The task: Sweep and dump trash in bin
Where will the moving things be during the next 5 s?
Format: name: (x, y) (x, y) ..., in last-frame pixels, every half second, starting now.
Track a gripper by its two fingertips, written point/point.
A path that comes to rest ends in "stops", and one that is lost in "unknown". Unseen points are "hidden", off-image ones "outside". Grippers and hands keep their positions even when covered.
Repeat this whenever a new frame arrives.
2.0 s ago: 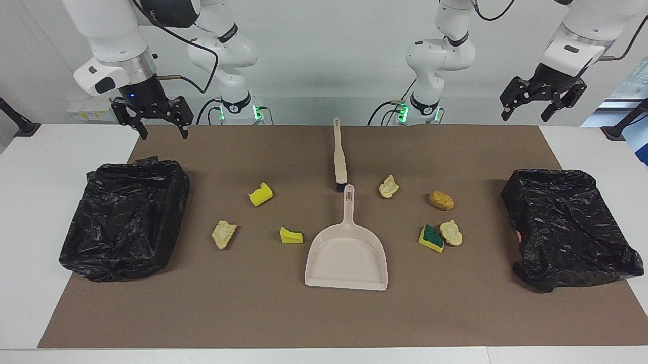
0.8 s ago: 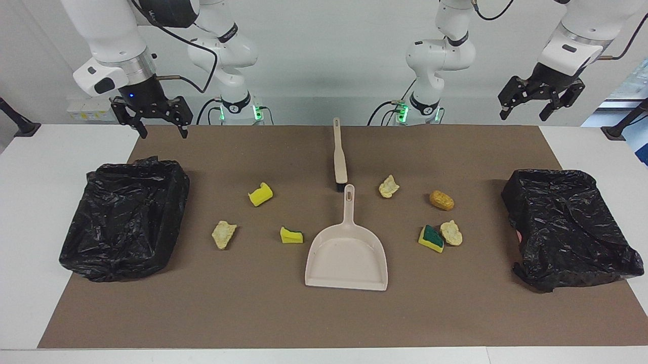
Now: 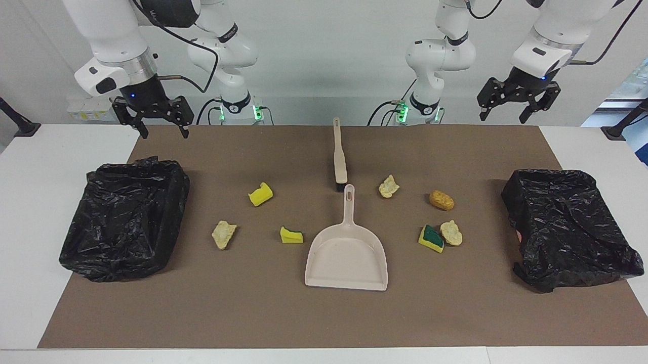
beige dustpan: (346, 250) (346, 250) (346, 250) (346, 250) (346, 250) (346, 250) (347, 250) (351, 250) (350, 250) (351, 241) (344, 223)
beige hand brush: (339, 157) (339, 157) (339, 157) (339, 157) (339, 157) (339, 157) hidden hidden (382, 165) (416, 178) (457, 196)
robot's left gripper: (485, 118)/(521, 120) (432, 128)/(466, 130) (388, 137)/(418, 139) (356, 138)/(383, 141) (331, 140)/(355, 143) (328, 140)/(351, 143) (328, 142)/(348, 144) (338, 143)/(344, 143) (362, 146)/(369, 145) (405, 161)/(412, 160) (446, 178)/(454, 176)
robot's right gripper: (147, 136)/(185, 136) (150, 138)/(188, 137) (174, 140)/(211, 138) (221, 158)/(254, 157) (273, 181)/(305, 180) (317, 199)/(347, 197) (336, 214)/(364, 212) (346, 214)/(360, 213) (342, 215)/(351, 214) (330, 205)/(340, 204) (320, 190)/(329, 185)

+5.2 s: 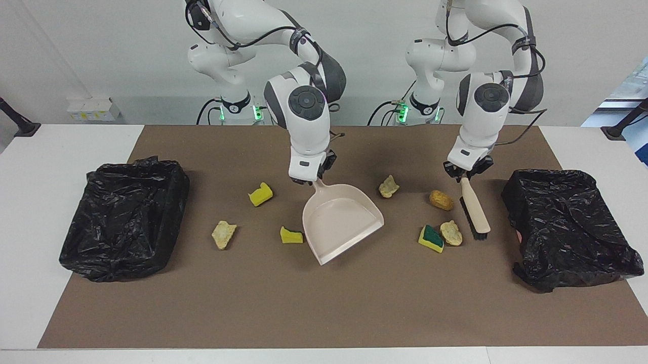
beige dustpan: (339, 215) (318, 194) (310, 184) (313, 183) (314, 183) (313, 181) (315, 178) (317, 178) stops
beige hand brush: (471, 201) (473, 207) (444, 207) (422, 198) (436, 188) (440, 178) (414, 175) (375, 172) (353, 166) (381, 177) (435, 203)
pale crumpled scrap: (389, 187) (389, 187) (389, 187) (389, 187) (389, 187) (389, 187) (381, 186) (351, 178) (326, 169) stops
brown potato-like lump: (441, 200) (441, 200) (428, 195) (416, 189) (417, 188) (417, 188) (402, 192) (370, 196) (357, 196) stops
green and yellow sponge: (431, 239) (431, 238) (415, 235) (390, 226) stops
pale oval bread-like scrap: (452, 233) (451, 232) (432, 230) (407, 222) stops
robot's left gripper: (458, 181)/(466, 179) (460, 188)/(468, 187) (437, 188)/(445, 188) (419, 179)/(426, 179) (428, 167)/(436, 166) (428, 159)/(435, 157) (404, 159)/(411, 157) (363, 159)/(370, 159) (340, 147)/(347, 148) (370, 153)/(377, 153) (430, 181)/(438, 182)
robot's right gripper: (310, 184)/(319, 179) (285, 171)/(291, 164) (278, 170)/(281, 162) (282, 176)/(283, 168) (283, 177)/(284, 169) (279, 175)/(280, 168) (284, 173)/(285, 165) (286, 175)/(287, 167) stops

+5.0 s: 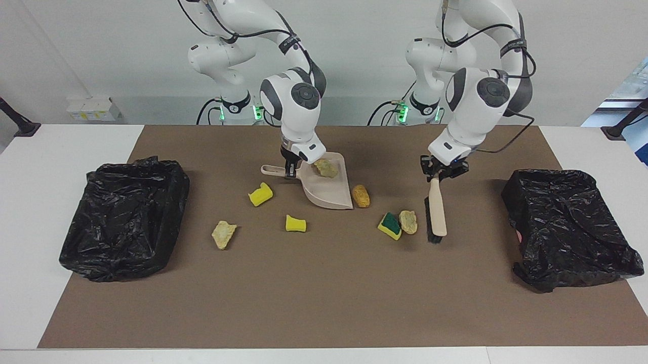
beige dustpan: (320, 180) (319, 179) (319, 179) (321, 179) (320, 179) (319, 181) (298, 180) (261, 178) (197, 175) (131, 173) (88, 189)
beige hand brush: (436, 204) (443, 221) (409, 207) (370, 180) (360, 172) (364, 170) (362, 159) (351, 142) (345, 139) stops
pale crumpled scrap: (325, 168) (326, 166) (328, 166) (330, 166) (329, 164) (325, 167) (304, 164) (271, 161) (209, 158) (144, 156) (104, 169)
brown potato-like lump: (360, 196) (360, 196) (357, 193) (345, 182) (331, 180) (327, 182) (307, 181) (273, 179) (210, 177) (146, 175) (106, 189)
green and yellow sponge: (390, 225) (390, 225) (375, 217) (331, 192) (317, 187) (313, 188) (291, 188) (254, 188) (190, 185) (125, 182) (81, 198)
pale oval bread-like scrap: (408, 221) (408, 221) (393, 210) (356, 183) (345, 185) (342, 189) (323, 188) (290, 187) (228, 184) (165, 181) (126, 199)
robot's left gripper: (431, 182)/(439, 183) (446, 200)/(454, 203) (416, 188)/(423, 192) (377, 162)/(384, 165) (354, 150)/(360, 152) (354, 151)/(361, 150) (360, 144)/(367, 143) (342, 125)/(349, 125) (335, 122)/(341, 122) (333, 123)/(340, 123) (332, 128)/(338, 127)
robot's right gripper: (288, 178)/(288, 171) (288, 176)/(289, 168) (290, 175)/(291, 167) (291, 177)/(292, 169) (290, 178)/(291, 170) (288, 179)/(289, 172) (265, 179)/(266, 170) (223, 177)/(225, 168) (156, 172)/(159, 162) (80, 171)/(82, 162) (29, 183)/(33, 173)

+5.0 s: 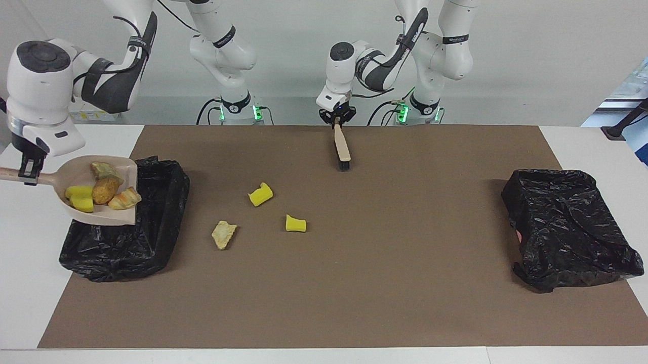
beige dustpan: (87, 189) (74, 196) (70, 193) (64, 188) (51, 182) (62, 182) (59, 182) (61, 185) (52, 176) (58, 178) (62, 180)
pale crumpled scrap: (103, 170) (111, 181) (137, 185) stops
brown potato-like lump: (105, 189) (120, 206) (155, 195) stops
green and yellow sponge: (80, 198) (81, 201) (82, 199) (78, 194) (72, 189) (85, 187) (86, 187) (90, 194) (85, 187) (94, 188) (97, 189)
pale oval bread-like scrap: (125, 199) (126, 226) stops
robot's left gripper: (332, 128)/(338, 128) (335, 129)/(343, 129) (333, 130)/(346, 129) (345, 141)/(371, 141) (404, 152)/(434, 153) (467, 133)/(502, 135) (489, 123)/(527, 126) (496, 125)/(534, 127) (501, 124)/(539, 126) (489, 123)/(527, 126) (498, 123)/(536, 125)
robot's right gripper: (29, 184)/(32, 174) (18, 173)/(26, 163) (14, 170)/(22, 160) (2, 166)/(10, 156) outside (1, 148)/(9, 138) (15, 159)/(20, 149) (7, 148)/(15, 139) (5, 140)/(12, 131) (15, 149)/(20, 139) (13, 152)/(18, 141)

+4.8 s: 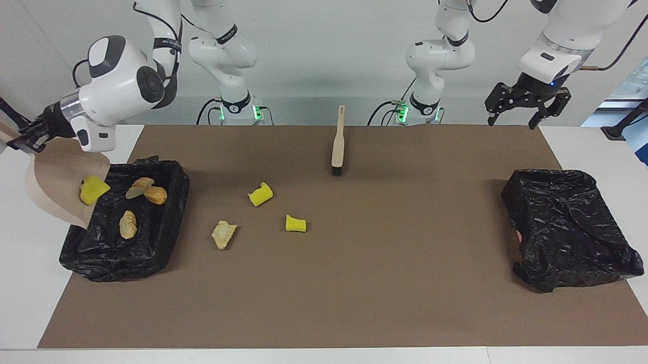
beige dustpan: (59, 180) (65, 181) (63, 179) (59, 183) (58, 183) (65, 182) (97, 189) (138, 196) (181, 201) (227, 206) (281, 212)
green and yellow sponge: (94, 189) (101, 188) (100, 189) (97, 194) (104, 199) (108, 207) hidden hidden (107, 209) stops
robot's right gripper: (11, 146)/(18, 136) (16, 154)/(21, 144) (15, 152)/(20, 142) (21, 159)/(27, 148) (14, 162)/(18, 152) (13, 154)/(18, 144) (51, 166)/(57, 157) (93, 172)/(101, 165) (149, 167)/(160, 161) (214, 164)/(225, 161) (272, 161)/(283, 160)

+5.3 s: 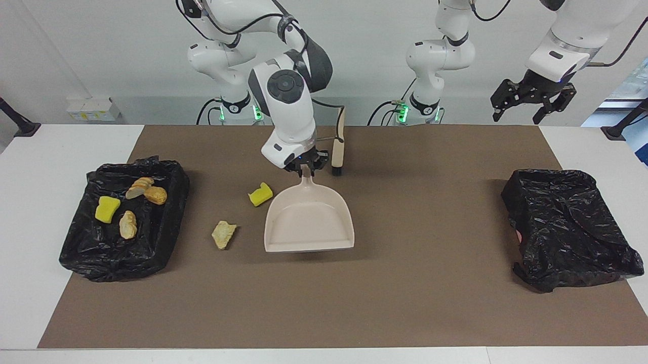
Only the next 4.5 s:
beige dustpan: (309, 215) (328, 244) (333, 252) stops
robot's left gripper: (498, 119)/(535, 121) (503, 119)/(540, 121) (518, 118)/(555, 120) (515, 120)/(552, 122) (497, 140)/(536, 144) (451, 177)/(488, 181) (391, 198)/(424, 201) (354, 213)/(385, 216) (334, 214)/(364, 216) (327, 218)/(355, 220)
robot's right gripper: (301, 175)/(311, 175) (322, 205)/(332, 205) (324, 215)/(340, 214) (319, 203)/(348, 201) (320, 161)/(348, 159) (329, 139)/(355, 138) (321, 127)/(345, 127) (326, 124)/(349, 125) (330, 126)/(347, 127) (337, 129)/(343, 129)

